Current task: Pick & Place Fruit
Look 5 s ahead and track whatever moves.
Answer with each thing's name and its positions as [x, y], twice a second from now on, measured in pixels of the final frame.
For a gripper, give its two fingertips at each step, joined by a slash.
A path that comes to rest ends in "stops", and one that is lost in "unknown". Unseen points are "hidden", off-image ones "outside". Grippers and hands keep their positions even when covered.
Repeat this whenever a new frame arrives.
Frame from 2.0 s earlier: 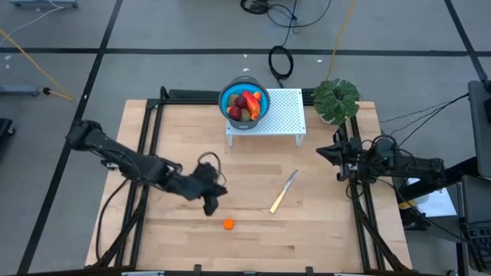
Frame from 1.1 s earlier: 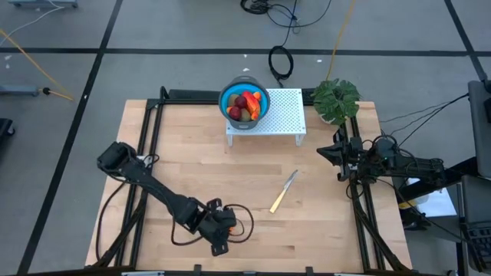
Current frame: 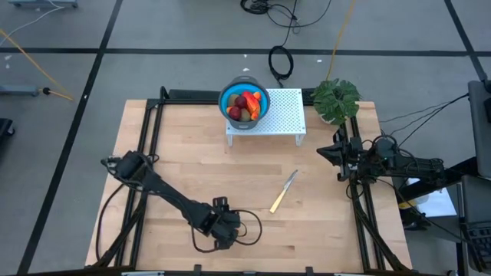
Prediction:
small orange fruit: hidden hidden hidden [261, 189] [261, 185] [250, 166] [251, 163] [261, 147] [253, 114] [247, 100] [248, 108]
robot's left gripper: [231, 216]/[231, 232] [230, 218]/[229, 233] [231, 216]/[232, 224] [259, 190]/[262, 199] [270, 179]/[269, 191] [255, 159]/[250, 169] [259, 160]/[255, 170] [264, 144]/[269, 150] [254, 106]/[260, 112] [248, 95]/[253, 102] [249, 105]/[253, 113]

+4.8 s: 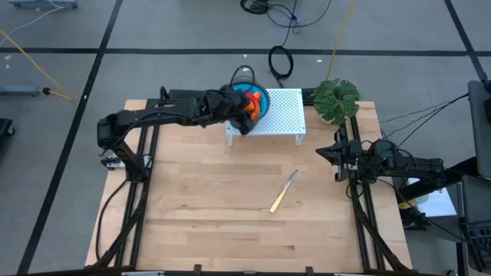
robot's left gripper: [249, 101]/[254, 108] [249, 107]/[252, 115] [247, 107]/[251, 117] [242, 105]/[248, 115] [248, 139]/[251, 144] [250, 171]/[251, 172] [238, 171]/[238, 171] [220, 165]/[220, 165] [210, 163]/[210, 164] [210, 163]/[210, 163] [211, 158]/[211, 159]
robot's right gripper: [316, 151]/[316, 150] [316, 150]/[316, 150] [316, 150]/[316, 150] [317, 150]/[317, 150] [317, 162]/[316, 161] [305, 177]/[305, 177] [293, 178]/[293, 178] [277, 187]/[277, 187] [274, 197]/[274, 197] [283, 207]/[283, 207] [283, 201]/[285, 201]

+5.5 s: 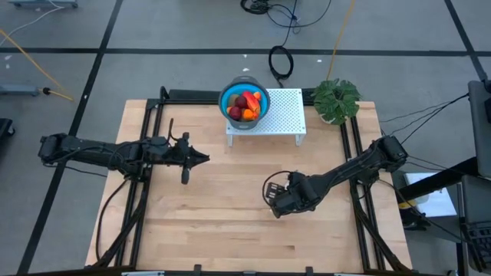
knife with yellow handle: [284, 192] [284, 192] [283, 192] [284, 191] [287, 187] [289, 171] [291, 139] [292, 107] [289, 95] [287, 92] [286, 101]
robot's right gripper: [281, 195]/[290, 198] [277, 193]/[285, 197] [277, 196]/[283, 198] [283, 197]/[286, 197] [288, 195]/[290, 196] [286, 178]/[287, 177] [289, 150]/[290, 149] [290, 118]/[291, 117] [291, 99]/[292, 98] [288, 101]/[290, 100] [285, 108]/[287, 108]

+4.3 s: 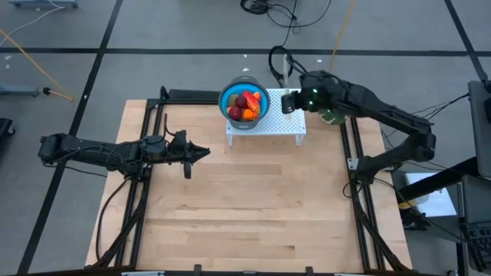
knife with yellow handle: [287, 88] [286, 97] [286, 106] [285, 110] stops
robot's right gripper: [286, 96]/[288, 96] [287, 105]/[289, 105] [287, 111]/[289, 111] [287, 116]/[289, 116] [286, 116]/[288, 116] [286, 116]/[290, 116] [286, 118]/[290, 118] [283, 117]/[287, 117] [288, 116]/[292, 116] [287, 122]/[291, 122] [287, 129]/[292, 129]

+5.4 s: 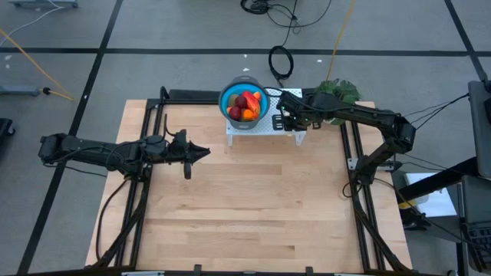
robot's right gripper: [287, 129]/[291, 129] [284, 127]/[288, 127] [287, 133]/[291, 132] [287, 147]/[290, 144] [284, 140]/[287, 137] [281, 138]/[284, 136] [291, 133]/[292, 131] [309, 147]/[309, 147] [320, 151]/[320, 150] [318, 149]/[318, 149] [315, 150]/[315, 150]

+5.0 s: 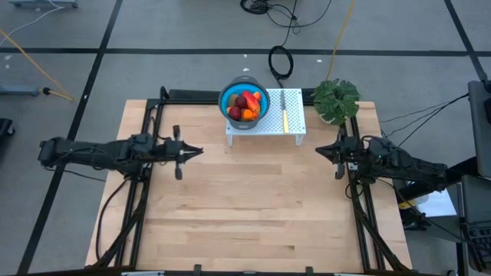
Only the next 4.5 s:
robot's left gripper: [206, 150]/[206, 152] [195, 160]/[195, 161] stops

